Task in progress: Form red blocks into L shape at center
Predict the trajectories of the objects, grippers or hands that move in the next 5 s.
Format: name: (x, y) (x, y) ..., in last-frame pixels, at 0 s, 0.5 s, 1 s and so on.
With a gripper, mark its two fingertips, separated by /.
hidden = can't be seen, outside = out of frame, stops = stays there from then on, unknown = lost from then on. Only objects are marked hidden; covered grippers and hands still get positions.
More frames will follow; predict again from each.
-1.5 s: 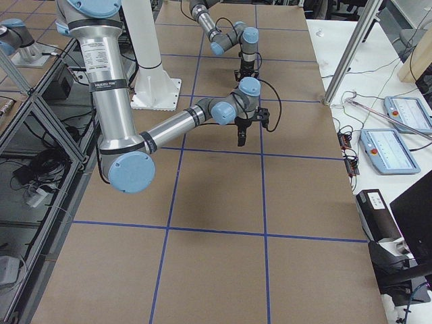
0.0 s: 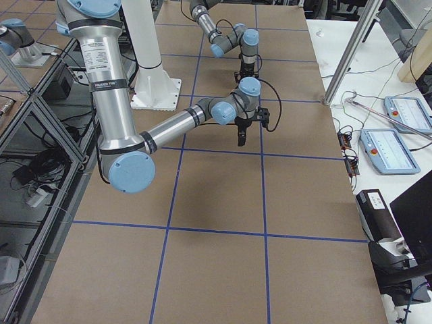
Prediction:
robot's left gripper: (240, 87)/(249, 87) (241, 87)/(249, 87) (241, 88)/(249, 88) (241, 88)/(249, 88) (241, 88)/(249, 88) (241, 88)/(249, 88) (238, 87)/(252, 87) (238, 86)/(252, 86) (233, 76)/(247, 77) (222, 50)/(233, 54) (229, 29)/(233, 35)

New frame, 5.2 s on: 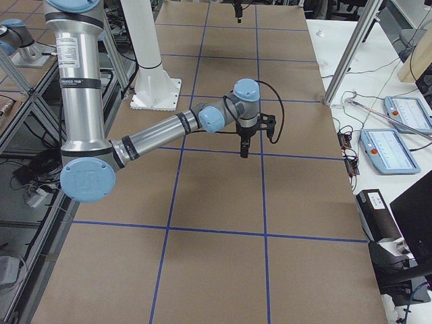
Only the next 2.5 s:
robot's left gripper: (235, 19)/(238, 24) (241, 6)/(242, 11) (241, 5)/(242, 10) (242, 5)/(242, 10) (243, 3)/(244, 8) outside/(246, 3)
robot's right gripper: (247, 137)/(245, 154) (247, 162)/(247, 181) (247, 167)/(248, 186) (248, 166)/(249, 186) (249, 171)/(250, 191) (254, 179)/(255, 200)

